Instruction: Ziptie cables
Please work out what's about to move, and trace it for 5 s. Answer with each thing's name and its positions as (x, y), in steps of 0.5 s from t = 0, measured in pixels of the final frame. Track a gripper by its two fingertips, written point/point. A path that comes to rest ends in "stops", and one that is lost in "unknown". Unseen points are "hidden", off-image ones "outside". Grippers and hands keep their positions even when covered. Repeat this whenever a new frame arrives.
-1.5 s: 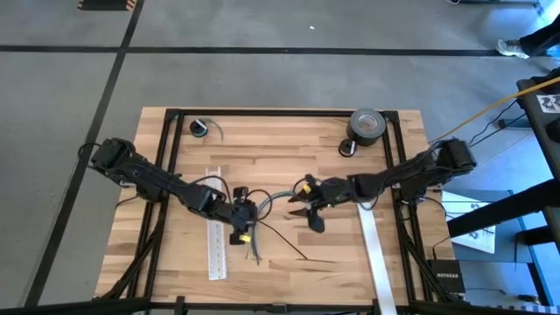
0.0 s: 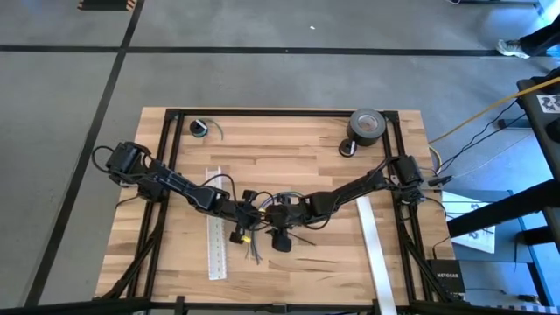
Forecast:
black zip tie: (286, 232) (281, 227) (277, 223) (279, 222) (287, 216) (289, 203) (294, 229) (295, 230) (295, 231) (293, 230) (292, 219)
robot's left gripper: (259, 222)/(259, 223) (259, 222)/(259, 223) (255, 221)/(254, 222) (255, 221)/(255, 222) (266, 223)/(266, 223) (268, 221)/(268, 223) (270, 213)/(270, 222) (272, 222)/(270, 230) (276, 222)/(276, 223) (277, 226)/(276, 231) (278, 222)/(277, 229)
robot's right gripper: (266, 232)/(267, 222) (268, 227)/(269, 223) (276, 226)/(276, 226) (281, 226)/(281, 226) (275, 226)/(275, 226) (285, 220)/(285, 220) (313, 214)/(313, 210) (316, 216)/(316, 212) stops

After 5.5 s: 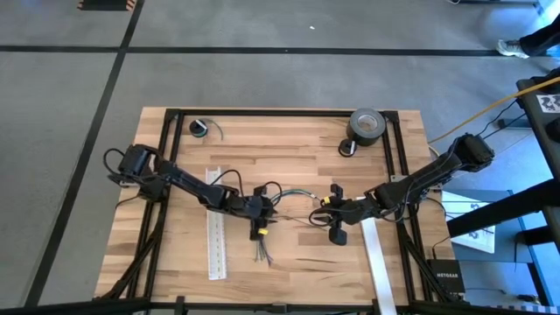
black zip tie: (297, 220) (298, 220) (298, 220) (296, 218) (296, 218) (297, 219) (296, 221) (295, 221) (290, 220) (279, 221) (274, 222)
robot's left gripper: (277, 214)/(277, 222) (277, 215)/(277, 221) (279, 214)/(279, 214) (277, 208)/(277, 208) (277, 210)/(277, 210) (280, 211)/(280, 211) (280, 212)/(280, 212) (280, 212)/(280, 212) (281, 212)/(281, 212) (276, 208)/(276, 208) (267, 210)/(268, 217)
robot's right gripper: (314, 219)/(314, 215) (314, 216)/(314, 212) (302, 226)/(302, 222) (299, 231)/(299, 227) (315, 197)/(317, 190) (285, 215)/(285, 204) (267, 221)/(266, 212) (269, 219)/(268, 215) (267, 221)/(267, 221) (266, 226)/(266, 226) (266, 228)/(266, 228)

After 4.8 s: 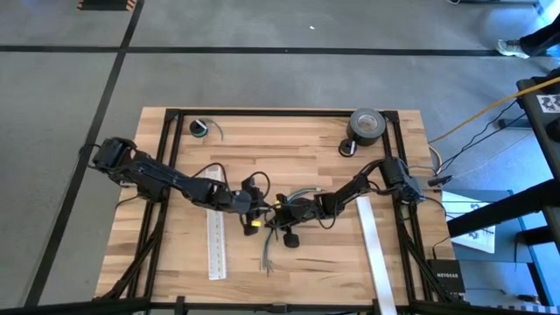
robot's left gripper: (270, 207)/(270, 210) (272, 216)/(272, 225) (274, 218)/(274, 219) (272, 195)/(272, 195) (263, 177)/(263, 177) (246, 158)/(246, 158) (248, 186)/(251, 193) (255, 214)/(257, 222) (242, 226)/(244, 234) (226, 224)/(228, 232) (214, 223)/(217, 230)
robot's right gripper: (266, 228)/(266, 228) (266, 228)/(266, 228) (266, 228)/(266, 228) (266, 225)/(266, 225) (266, 227)/(266, 227) (267, 229)/(267, 229) (278, 224)/(276, 216) (296, 220)/(294, 210) (285, 227)/(281, 217) (283, 225)/(280, 216) (283, 220)/(283, 220)

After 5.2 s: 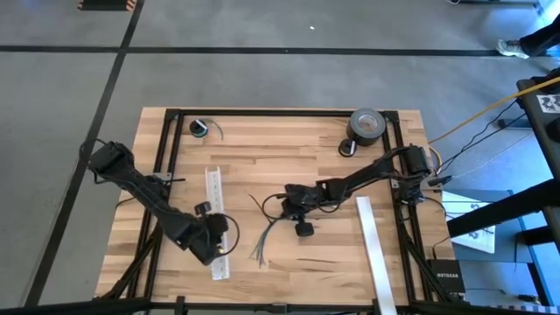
bundle of colored cables: (282, 220) (300, 214) (302, 205) (297, 201) (296, 201) (295, 201) (283, 199) (270, 200) (267, 202) stops
black zip tie: (264, 212) (271, 192) (268, 184) (265, 186) (267, 188) (268, 188) (262, 192) hidden hidden hidden hidden
white slotted cable duct: (217, 224) (247, 222) (263, 222) stops
robot's left gripper: (222, 225)/(224, 232) (255, 221)/(254, 229) (271, 225)/(269, 233) (259, 225)/(259, 234) (269, 208)/(271, 221) (277, 210)/(278, 223) (269, 205)/(269, 205) (259, 199)/(259, 200) (258, 208)/(258, 208) (256, 223)/(256, 224) (258, 219)/(258, 219)
robot's right gripper: (285, 220)/(285, 220) (304, 209)/(304, 209) (305, 203)/(305, 203) (294, 202)/(294, 202) (294, 201)/(294, 201) (293, 202)/(293, 202) (295, 191)/(295, 188) (298, 226)/(296, 218) (290, 198)/(291, 190) (280, 171)/(281, 164) (280, 202)/(280, 195)

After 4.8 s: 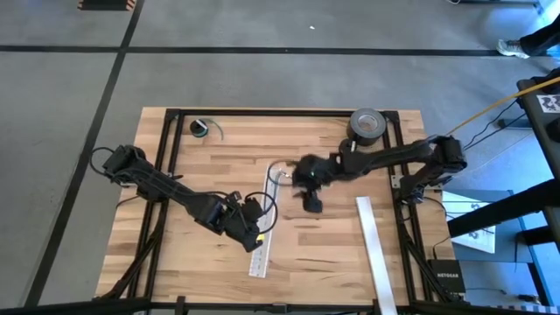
robot's left gripper: (257, 220)/(257, 220) (257, 224)/(257, 224) (258, 227)/(258, 227) (260, 219)/(260, 219) (264, 227)/(264, 227) (262, 230)/(262, 230) (259, 230)/(259, 230) (265, 233)/(265, 233) (266, 236)/(266, 236) stops
robot's right gripper: (293, 197)/(293, 189) (276, 179)/(277, 172) (279, 177)/(280, 170) (281, 213)/(281, 206) (280, 182)/(283, 175) (274, 180)/(276, 173) (275, 169)/(277, 162) (278, 168)/(281, 161) (281, 170)/(283, 162) stops

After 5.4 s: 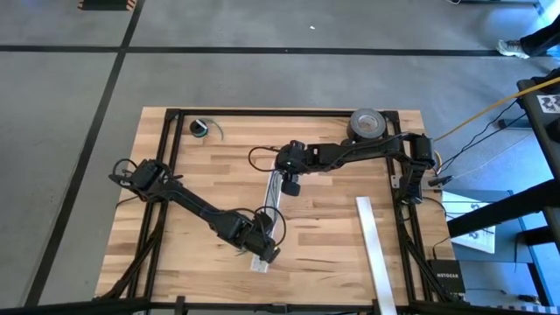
bundle of colored cables: (267, 211) (266, 210) (265, 209) (264, 208) (262, 208) (259, 204) (253, 200) stops
black zip tie: (272, 202) (271, 202) (271, 202) (271, 201) (269, 201) (265, 197) (256, 194) (251, 193) (250, 195) stops
white slotted cable duct: (268, 219) (267, 218) (266, 216) (265, 214) (265, 211) (261, 206) (253, 201) stops
robot's left gripper: (267, 240)/(267, 240) (266, 239)/(266, 239) (264, 236)/(264, 236) (263, 235)/(264, 235) (254, 225)/(263, 234) (251, 215)/(260, 225) (238, 210)/(250, 217) (238, 207)/(248, 216) (225, 210)/(233, 220) (238, 220)/(241, 233) (248, 226)/(252, 240)

